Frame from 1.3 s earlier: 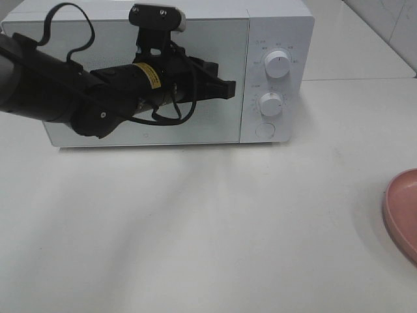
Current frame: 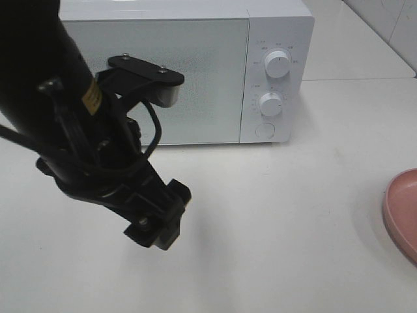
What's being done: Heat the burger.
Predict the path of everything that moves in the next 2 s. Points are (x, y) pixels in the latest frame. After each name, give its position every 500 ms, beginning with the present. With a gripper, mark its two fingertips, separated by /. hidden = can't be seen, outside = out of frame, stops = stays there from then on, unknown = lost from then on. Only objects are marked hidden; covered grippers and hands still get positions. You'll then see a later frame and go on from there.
gripper: (166, 248)/(173, 239) (68, 166)/(78, 155) outside outside outside

